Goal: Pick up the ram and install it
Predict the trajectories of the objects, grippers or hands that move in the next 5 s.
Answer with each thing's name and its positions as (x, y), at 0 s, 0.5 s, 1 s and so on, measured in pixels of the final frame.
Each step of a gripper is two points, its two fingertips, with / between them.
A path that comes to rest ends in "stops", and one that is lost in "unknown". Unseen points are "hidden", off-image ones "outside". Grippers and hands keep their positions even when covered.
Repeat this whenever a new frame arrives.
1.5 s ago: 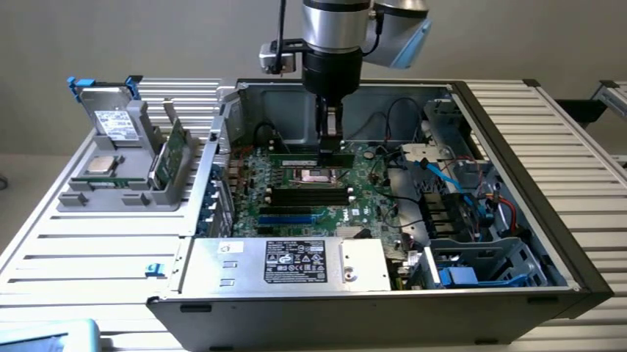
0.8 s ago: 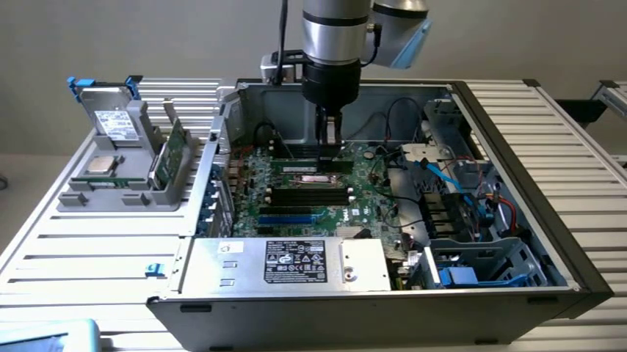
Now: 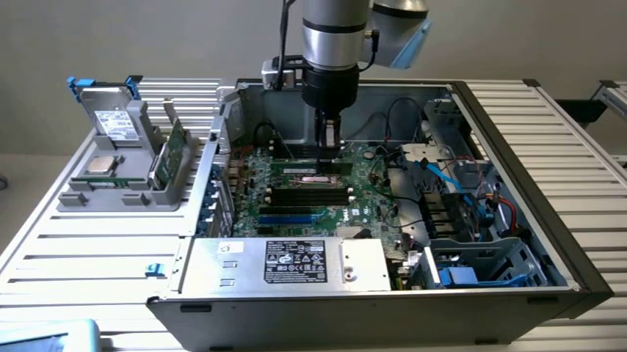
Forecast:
green RAM stick: (312, 169) (312, 174) (312, 178) (312, 181) (312, 182) (312, 183) (312, 185) stops
gripper: (324, 167)/(324, 168) (324, 171)/(324, 172) (323, 175)/(324, 177) (323, 179)/(323, 181) (323, 181)/(323, 183) stops

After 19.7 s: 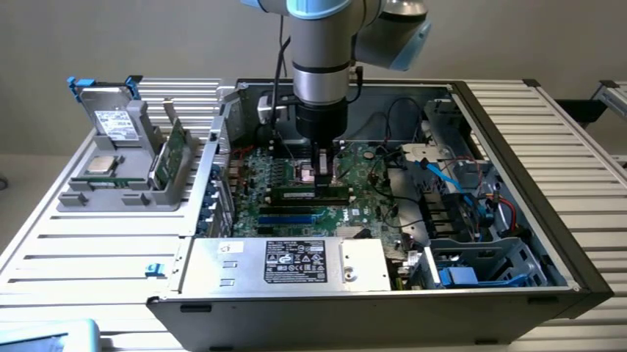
gripper: (322, 191)/(322, 192) (322, 191)/(322, 192) (322, 191)/(322, 193) (322, 191)/(322, 193) (322, 191)/(322, 193) (322, 190)/(322, 194) (323, 185)/(324, 189) (330, 178)/(330, 182) stops

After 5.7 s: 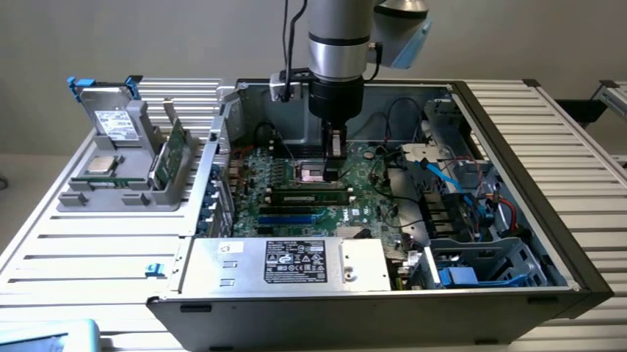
gripper: (331, 178)/(331, 178) (330, 178)/(330, 178) (331, 180)/(331, 180) (332, 183)/(332, 183) (335, 185)/(336, 186) (335, 187)/(335, 188) stops

